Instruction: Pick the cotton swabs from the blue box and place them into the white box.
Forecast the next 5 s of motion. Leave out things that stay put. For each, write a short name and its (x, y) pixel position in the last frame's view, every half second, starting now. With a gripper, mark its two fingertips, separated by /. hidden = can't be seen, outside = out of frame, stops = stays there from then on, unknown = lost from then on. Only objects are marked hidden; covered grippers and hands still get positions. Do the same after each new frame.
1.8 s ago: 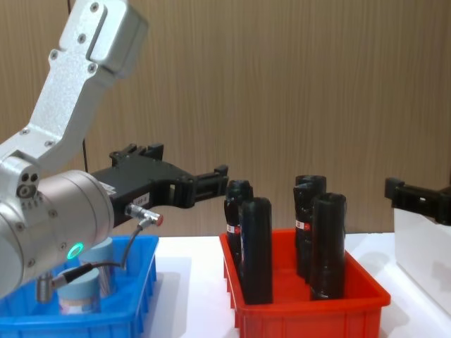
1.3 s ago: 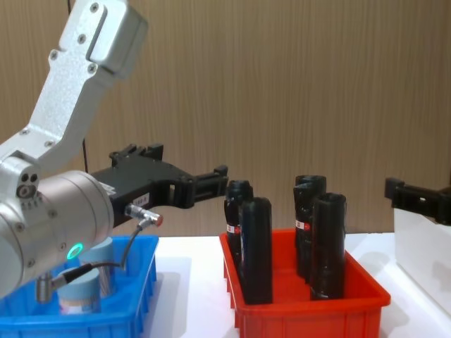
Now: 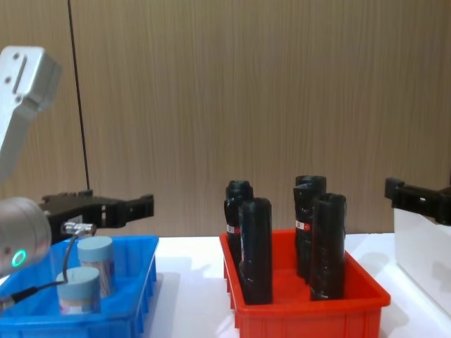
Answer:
cotton swab jar with blue lid: (80, 298) (80, 298) (80, 298) (80, 298) (80, 296) (84, 286) (107, 234) (143, 191) (179, 176) (213, 166) (248, 156)
left gripper: (149, 206)/(87, 199) (129, 230)/(69, 229) (124, 245)/(66, 244) (120, 261)/(62, 260) (115, 271)/(63, 269) (111, 262)/(76, 260) (131, 209)/(100, 207) (169, 164)/(138, 162) (206, 146)/(174, 144) (243, 135)/(209, 132) (279, 123)/(244, 121)

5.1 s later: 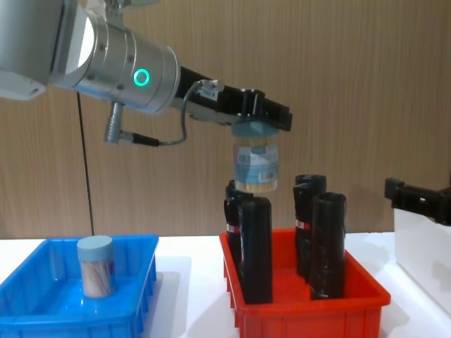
cotton swab jar with blue lid: (255, 154) (259, 152) (259, 152) (260, 152) (260, 152) (260, 152) (260, 152) (260, 152) (259, 152) (256, 150) (273, 148)
left gripper: (287, 120)/(251, 118) (290, 120)/(254, 118) (292, 120)/(255, 118) (292, 120)/(256, 118) (292, 120)/(256, 118) (292, 120)/(256, 118) (292, 120)/(256, 118) (292, 120)/(256, 118) (292, 120)/(256, 118) (299, 119)/(246, 119) (300, 118)/(244, 119)
right gripper: (390, 189)/(450, 180) (375, 196)/(435, 184) (353, 194)/(406, 185) (329, 177)/(376, 172) (300, 169)/(345, 165) (275, 165)/(319, 161) (256, 168)/(300, 163) (241, 168)/(281, 163) (237, 166)/(260, 162) (234, 163)/(258, 159) (252, 162)/(275, 158)

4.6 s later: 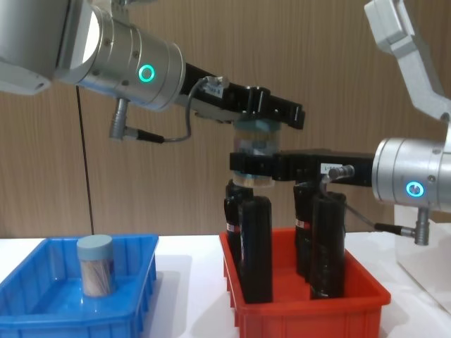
cotton swab jar with blue lid: (255, 149) (278, 148) (300, 147) (358, 149) (416, 151) (450, 152) hidden hidden hidden hidden hidden
right gripper: (234, 162)/(257, 158) (257, 162)/(280, 158) (279, 161)/(302, 158) (342, 163)/(359, 159) (405, 164)/(417, 160) (443, 165)/(450, 161) outside outside outside outside outside

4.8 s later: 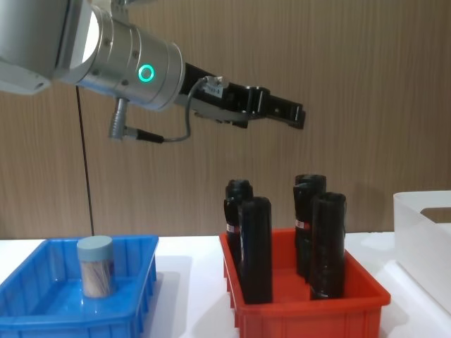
left gripper: (301, 118)/(243, 119) (301, 118)/(243, 119) (291, 128)/(234, 125) (269, 148)/(210, 136) (249, 163)/(188, 146) (233, 173)/(170, 152) (224, 180)/(159, 156) stops
right gripper: outside outside outside outside (409, 185)/(450, 178) (397, 187)/(450, 179) (389, 189)/(450, 180) (377, 195)/(438, 185) (351, 206)/(407, 196) (323, 215)/(373, 205) (319, 216)/(368, 208)

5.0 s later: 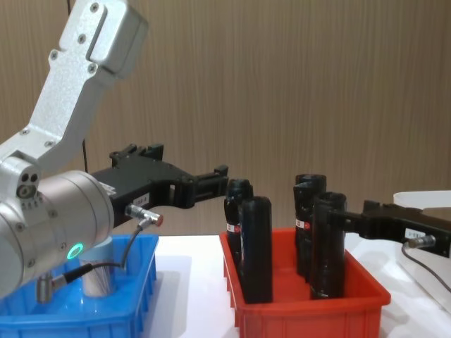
black garbage bag roll: (328, 249) (328, 249) (328, 249) (328, 249) (328, 249) (324, 243) (332, 190) (340, 137) (382, 105) (435, 113) hidden
right gripper: (319, 216)/(368, 208) (317, 221)/(364, 214) (315, 226)/(360, 219) (312, 230)/(349, 223) (309, 234)/(335, 225) (307, 218)/(328, 211) (316, 164)/(338, 159) (326, 109)/(348, 107) (366, 75)/(390, 75) (417, 84)/(442, 82) outside

